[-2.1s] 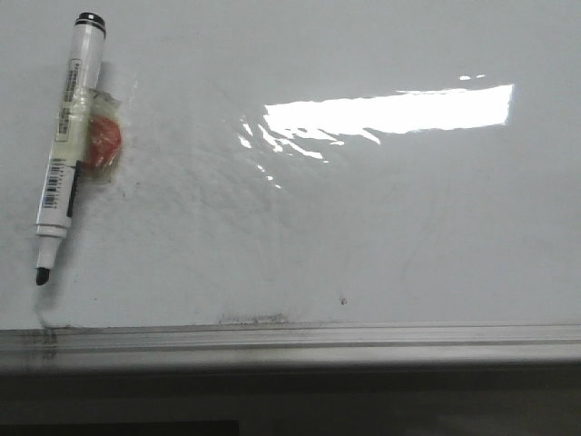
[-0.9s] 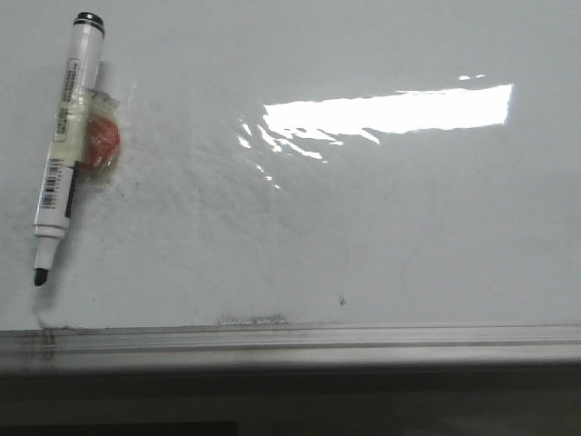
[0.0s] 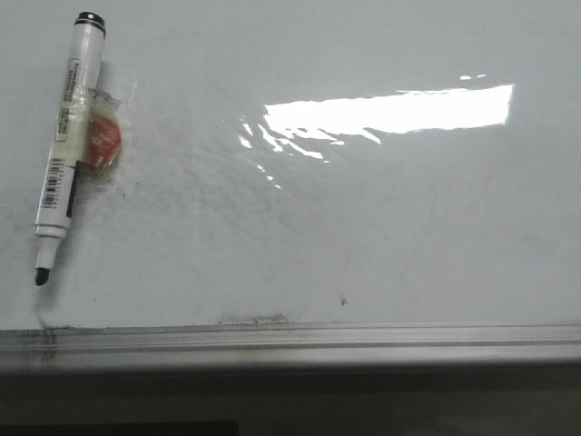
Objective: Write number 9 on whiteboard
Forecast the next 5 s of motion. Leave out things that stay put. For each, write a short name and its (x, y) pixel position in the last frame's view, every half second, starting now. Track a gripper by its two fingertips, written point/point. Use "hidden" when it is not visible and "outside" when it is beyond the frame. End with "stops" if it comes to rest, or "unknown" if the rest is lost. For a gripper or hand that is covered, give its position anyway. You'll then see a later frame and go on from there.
white marker with taped red magnet: (68, 148) (68, 148) (68, 148) (68, 148) (68, 148) (81, 145) (109, 153) (167, 121) (195, 83) (193, 63) (191, 44)
left gripper: outside outside outside outside (57, 180)/(38, 185) (90, 187)/(70, 187) (118, 209)/(97, 197) (151, 196)/(133, 162) (145, 150)/(127, 109) (103, 99)/(81, 65) (60, 47)/(35, 20)
right gripper: outside outside outside outside outside outside outside (496, 22)/(513, 9) (429, 17)/(453, 7) (319, 8)/(354, 5) (209, 0)/(254, 2)

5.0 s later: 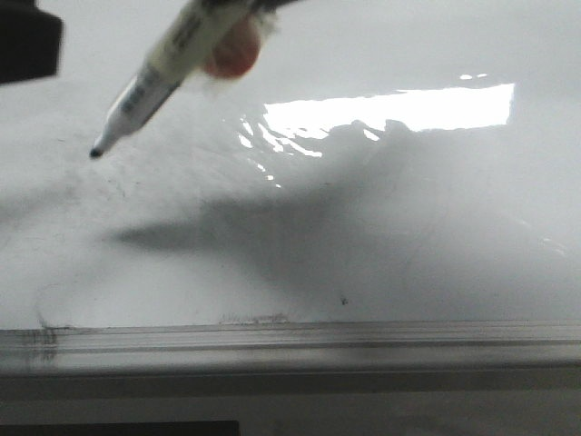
white marker with taped red magnet: (191, 44) (236, 2) (261, 7) (271, 38) (243, 59) (158, 67) (145, 65) (39, 100) (43, 108) stops
left gripper: (60, 47)/(35, 20) outside outside outside outside (154, 128)/(133, 89) (143, 130)/(122, 100) (55, 118)/(33, 125) (60, 124)/(35, 141) (25, 29)/(0, 50) outside
right gripper: (209, 0)/(254, 2) outside outside outside (268, 2)/(308, 11) (171, 7)/(225, 22) (236, 16)/(252, 9) (236, 4)/(254, 0) (234, 2)/(252, 0) outside outside

